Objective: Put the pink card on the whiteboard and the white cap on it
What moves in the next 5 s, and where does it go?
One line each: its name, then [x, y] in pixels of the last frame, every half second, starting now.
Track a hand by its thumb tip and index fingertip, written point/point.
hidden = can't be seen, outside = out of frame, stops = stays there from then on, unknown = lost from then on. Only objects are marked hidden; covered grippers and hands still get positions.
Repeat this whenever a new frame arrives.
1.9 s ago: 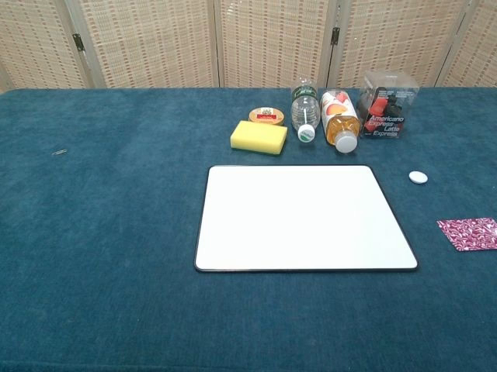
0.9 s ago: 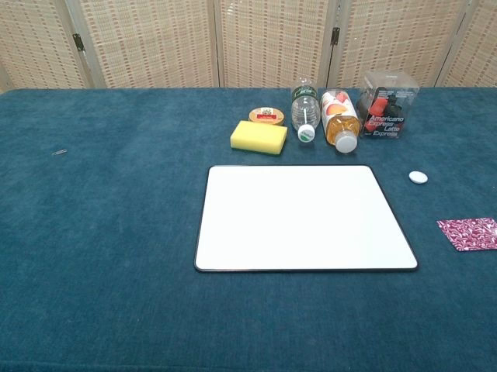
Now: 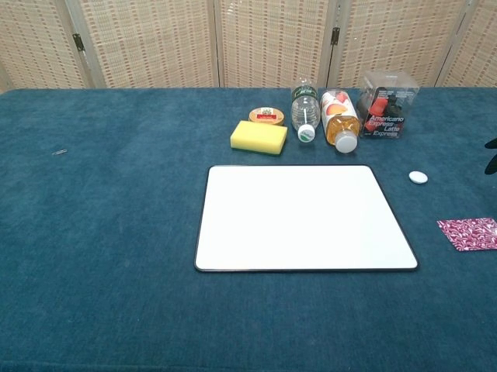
pink patterned card: [474, 234] [474, 234] [474, 234] [474, 234] [474, 234] [473, 235] [462, 213] [392, 196] [351, 198] [348, 203] [348, 204]
silver and black robot hand: [495, 217]/[487, 172] [495, 234]/[467, 191] [495, 245]/[458, 202] [495, 252]/[458, 212] [493, 253]/[456, 217] [489, 252]/[456, 218] [481, 229]/[450, 197] [408, 210]/[381, 181] [368, 209]/[331, 161] [384, 203]/[341, 142] [446, 183]/[410, 140]

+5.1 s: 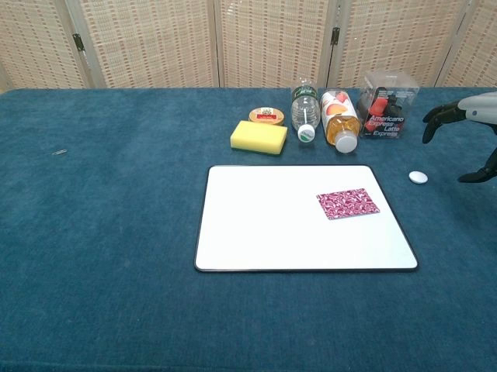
round white cap: [418, 177] [418, 177] [418, 177] [418, 177] [418, 178] [415, 177] [390, 177] [363, 188] [353, 194] stops
silver and black robot hand: [461, 179]/[426, 141] [440, 179]/[415, 152] [432, 181]/[412, 160] [427, 184]/[412, 169] [423, 186]/[411, 171] [417, 184]/[407, 171] [391, 186]/[381, 170] [365, 197]/[354, 182] [363, 203]/[334, 174] [414, 177]/[381, 127] outside

